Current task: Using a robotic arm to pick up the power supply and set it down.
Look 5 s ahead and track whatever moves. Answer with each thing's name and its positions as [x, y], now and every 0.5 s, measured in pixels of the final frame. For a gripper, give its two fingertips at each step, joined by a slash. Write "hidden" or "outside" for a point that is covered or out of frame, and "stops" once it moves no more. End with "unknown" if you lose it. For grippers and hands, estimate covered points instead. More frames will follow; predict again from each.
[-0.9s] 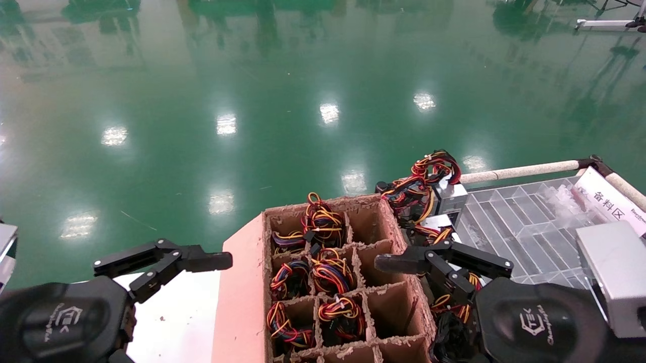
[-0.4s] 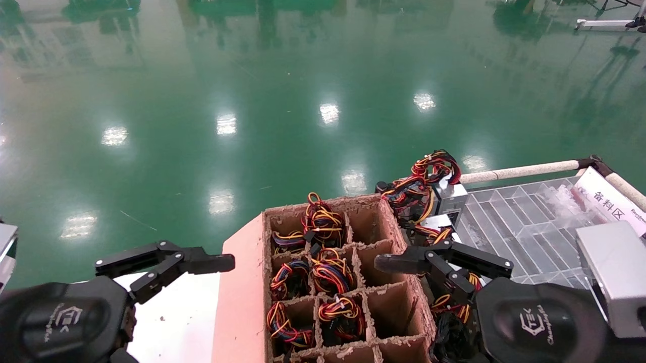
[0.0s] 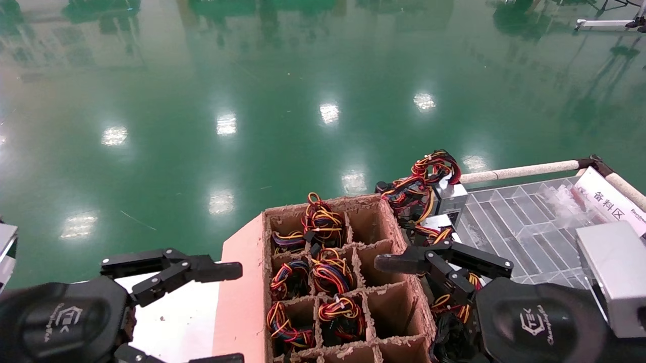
grey power supply with coloured cables: [333, 276] [333, 276] [333, 276] [333, 276] [333, 276] [333, 276] [333, 276] [333, 276] [349, 229] [365, 181] [473, 151]
robot's left gripper: [236, 360]/[237, 268] [246, 333]/[246, 285] [249, 314]/[249, 301] [250, 310]/[249, 305] [249, 319]/[249, 297] [242, 345]/[242, 277] outside/[233, 263] outside/[230, 260] stops
robot's right gripper: outside/[381, 287] outside/[381, 287] outside/[381, 287] [367, 347]/[375, 277] [338, 308]/[353, 259] [321, 290]/[336, 252] [325, 285]/[334, 262] [334, 277]/[338, 269] [341, 231]/[342, 229] [383, 120]/[385, 117] [483, 79]/[484, 77]

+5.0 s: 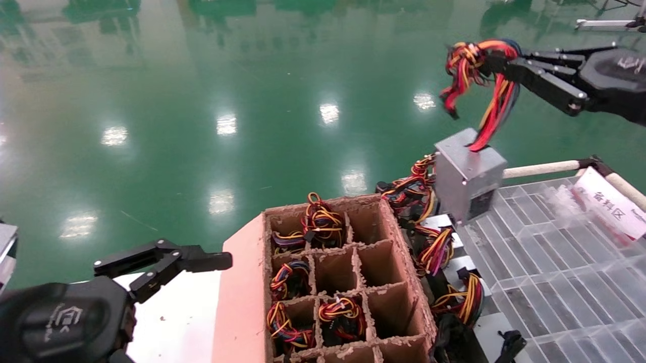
grey power supply with coloured cables: [473, 151] [496, 194] [476, 207] [470, 203] [472, 205] [476, 209] [478, 213] [477, 216] [477, 220] [470, 219] [460, 226]
robot's right gripper: [483, 79]/[484, 77] [511, 121]/[513, 119] [487, 143]/[488, 142] [477, 146]/[479, 145] [489, 146]/[491, 146] [500, 162]/[502, 161] [501, 166]/[503, 166] [495, 174]/[497, 174] [492, 181]/[494, 180] [478, 173]/[486, 171] [470, 161]/[490, 156]

